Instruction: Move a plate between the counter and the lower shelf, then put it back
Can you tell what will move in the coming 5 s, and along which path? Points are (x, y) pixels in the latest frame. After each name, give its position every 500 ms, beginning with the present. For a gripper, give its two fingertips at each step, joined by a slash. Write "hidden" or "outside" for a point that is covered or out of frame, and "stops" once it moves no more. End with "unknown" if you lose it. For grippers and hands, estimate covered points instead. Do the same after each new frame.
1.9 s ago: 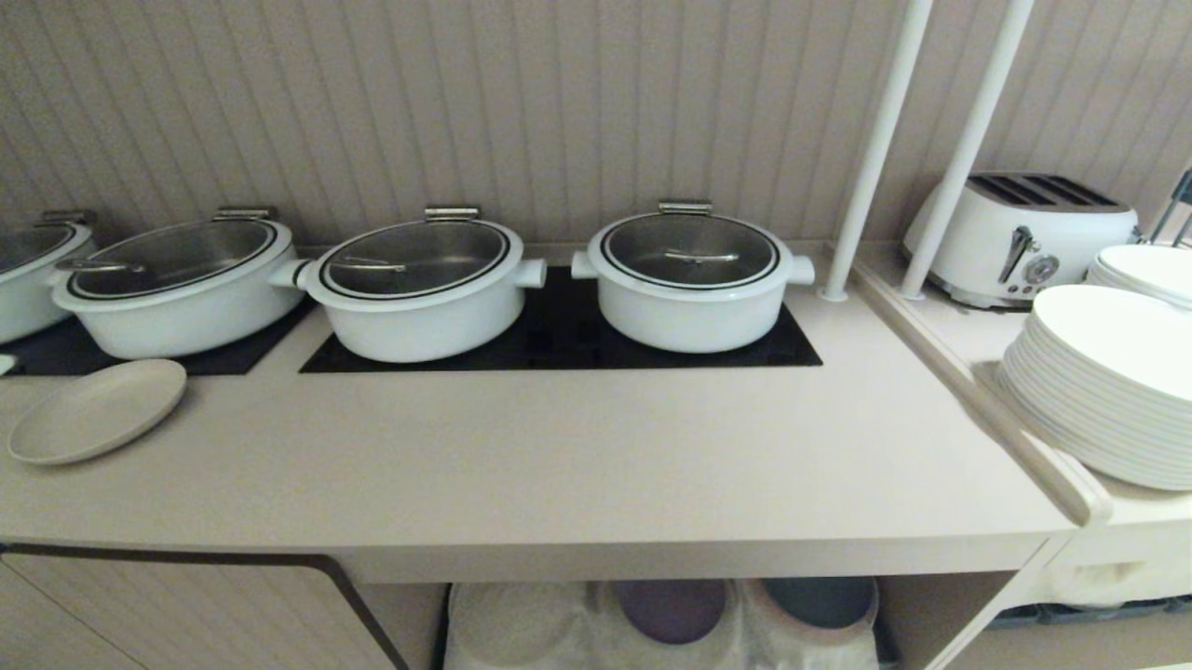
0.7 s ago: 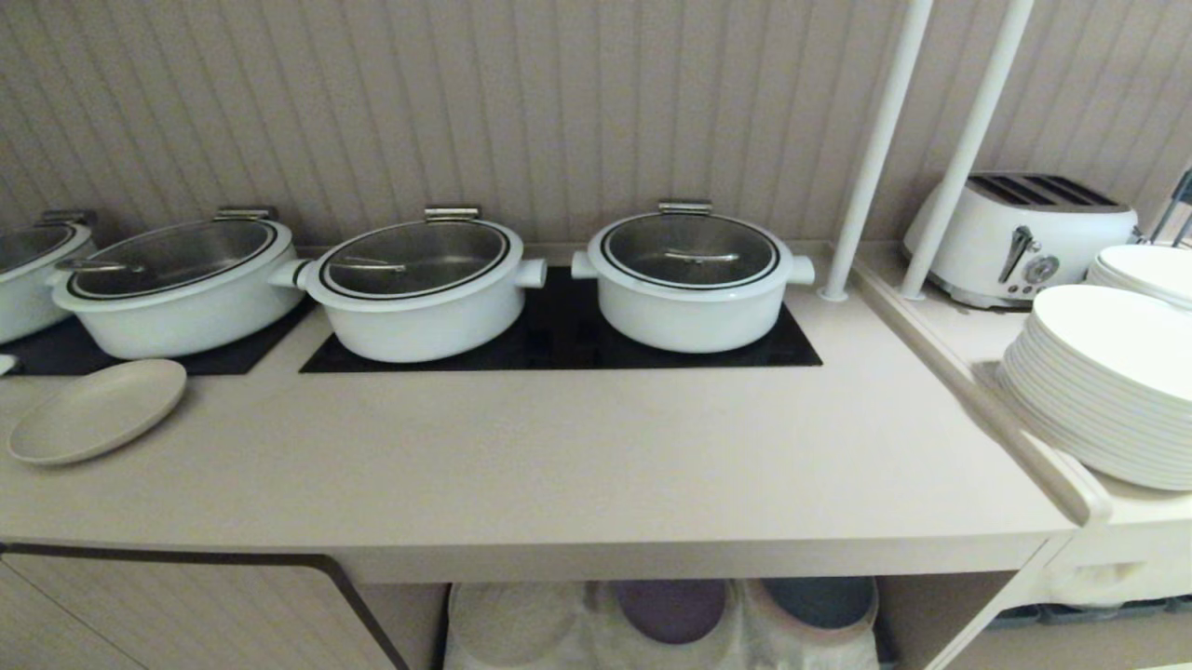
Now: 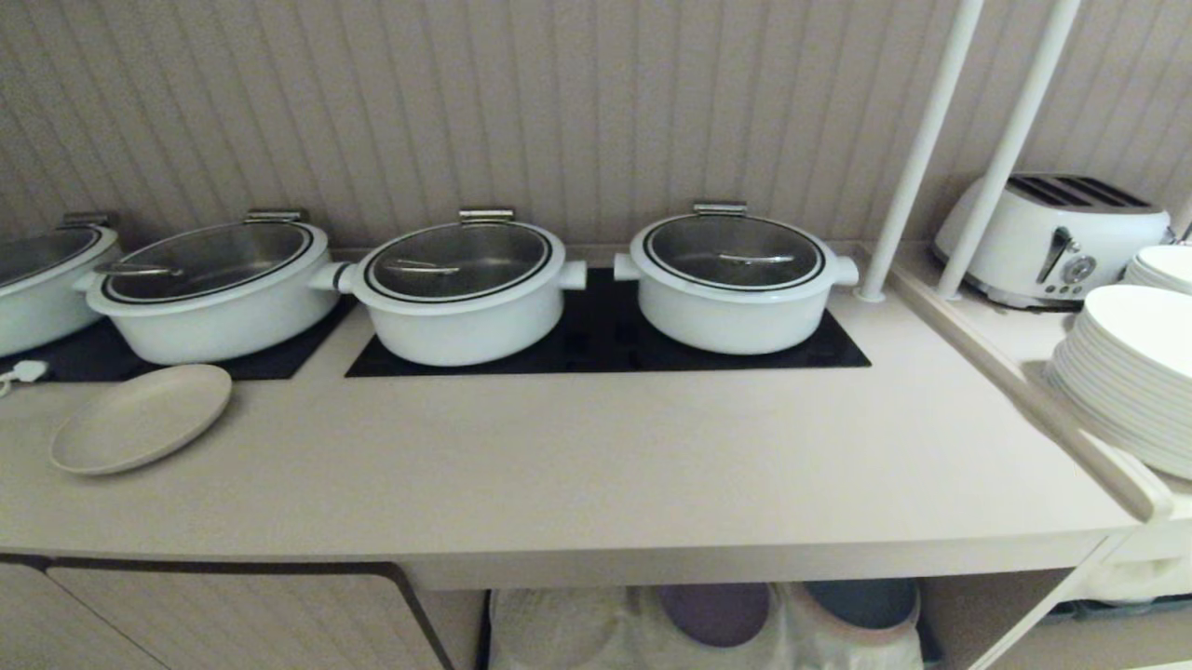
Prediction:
beige plate: (140, 419) (210, 421) (281, 424) (356, 426) (395, 429) (404, 430) stops
black robot gripper: outside outside outside outside outside outside outside outside (149, 383)/(151, 372) (231, 427)/(231, 416) (288, 445)/(295, 435)

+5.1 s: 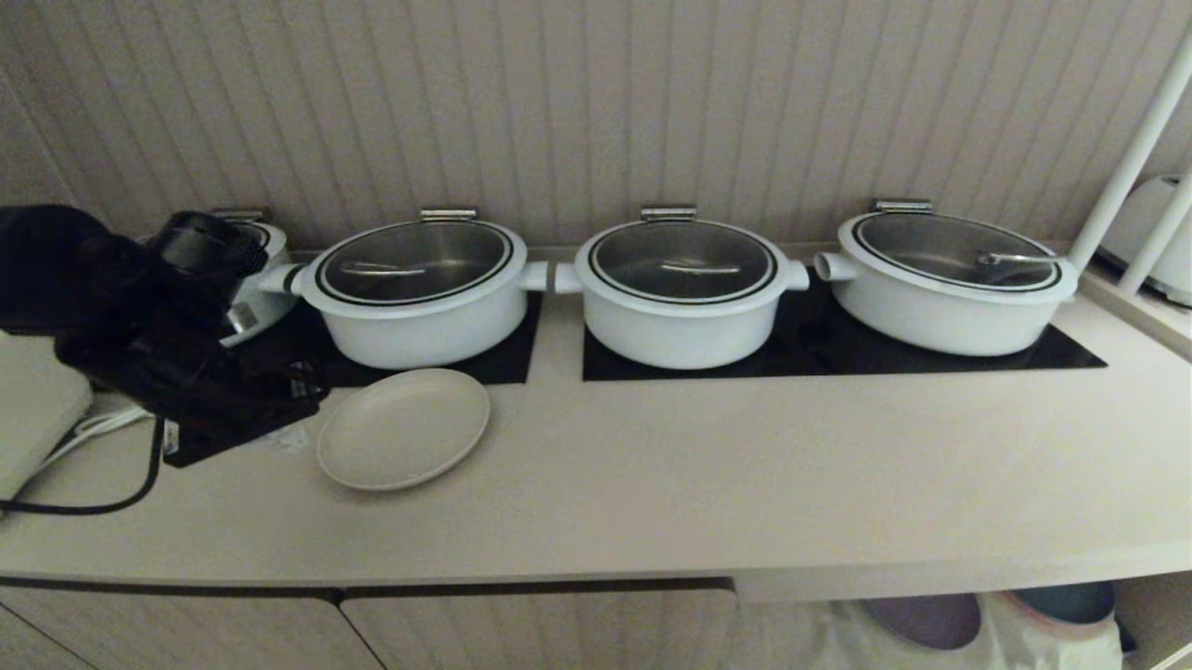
beige plate: (404, 430) (404, 430) (404, 430) (404, 430) (404, 430) (404, 430) (407, 425) (412, 415) (421, 413) (421, 435) (427, 477)
black robot gripper: (300, 447)/(309, 437) (301, 450)/(334, 428) (293, 455)/(355, 419) (289, 467)/(371, 419) (295, 463)/(378, 419) (293, 469)/(375, 424) (309, 456)/(365, 425) (336, 433)/(347, 426) (341, 426)/(352, 421) (332, 459)/(344, 451) (328, 503)/(341, 493)

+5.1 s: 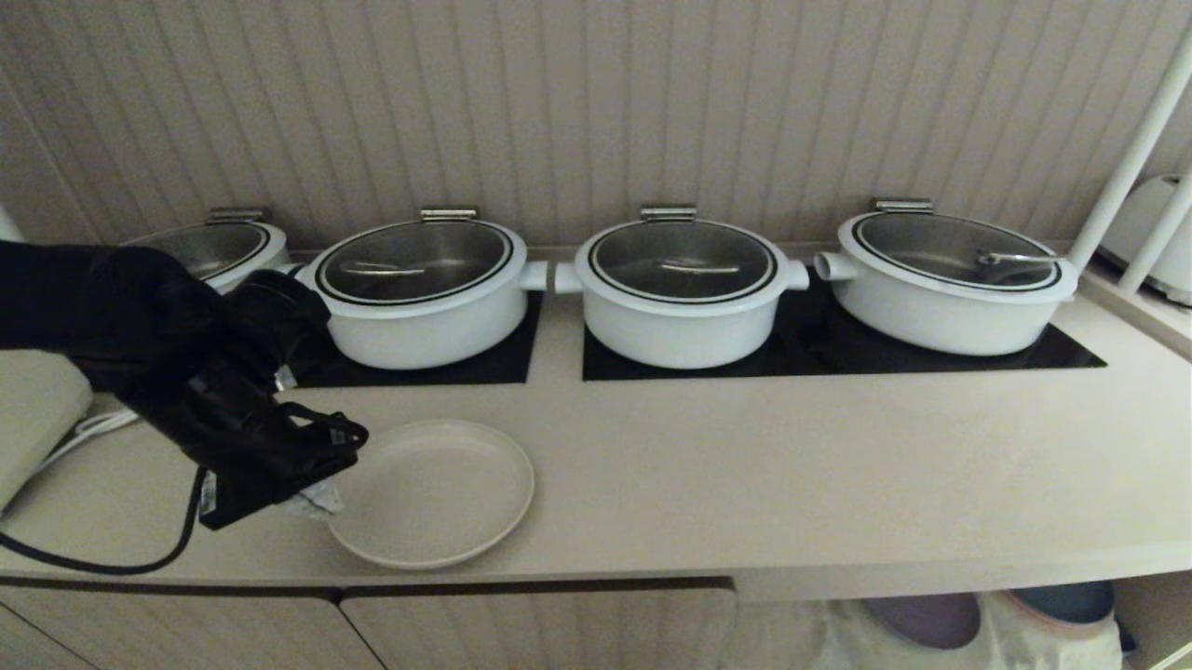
beige plate: (430, 493) (409, 544) (343, 612) (349, 627) (355, 641) (361, 655) (361, 655) (359, 653) stops
black robot gripper: (328, 517)/(341, 506) (293, 559)/(304, 548) (214, 625)/(225, 612) outside outside outside outside outside outside outside outside

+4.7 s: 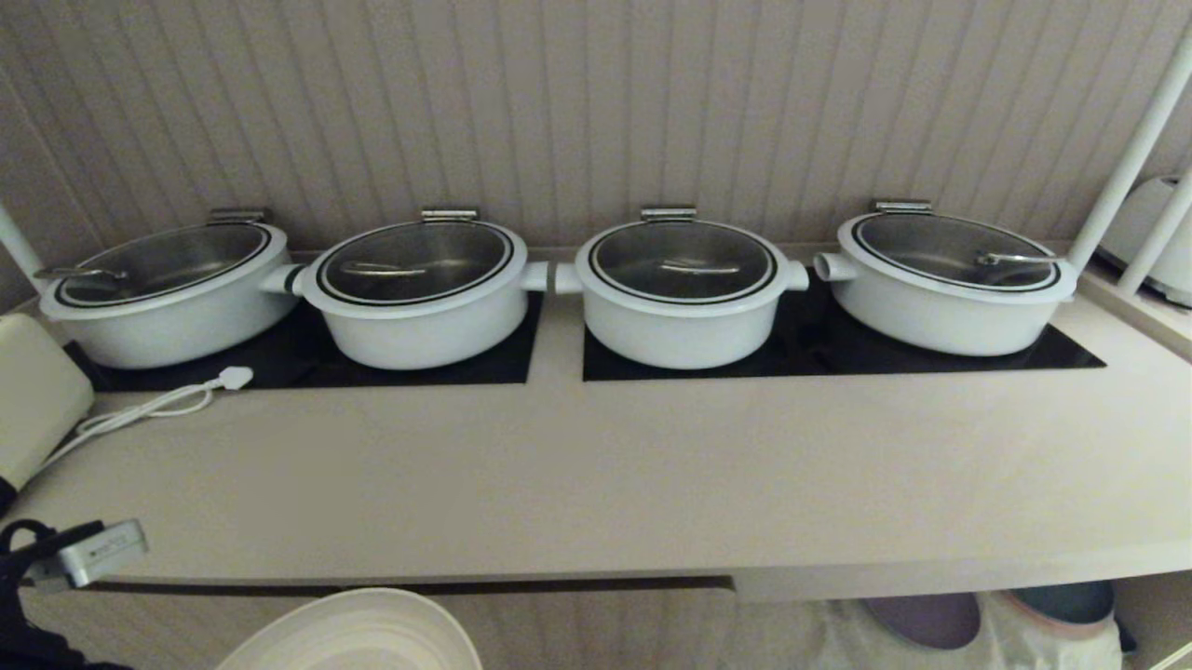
beige plate: (354, 644) (356, 646) (358, 648) (363, 649) (365, 649) (366, 648) (367, 649) (369, 651) stops

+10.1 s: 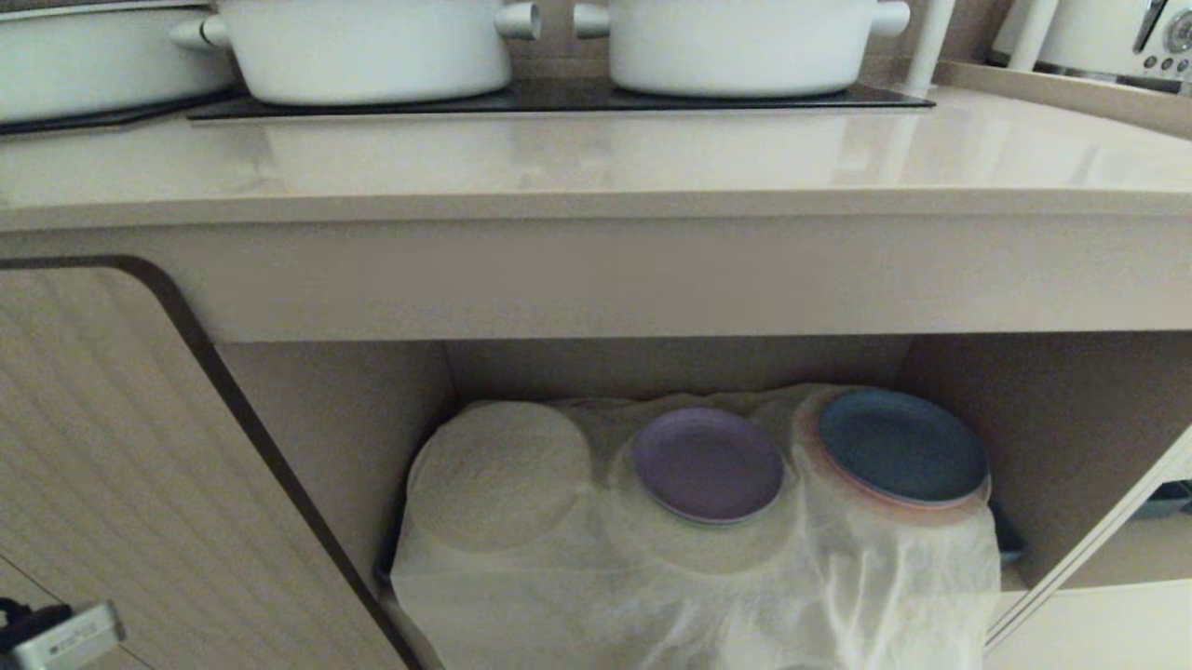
beige plate: hidden hidden hidden (375, 666) (369, 663) (361, 653) (351, 642) (345, 642) (339, 640) (343, 638) (353, 633)

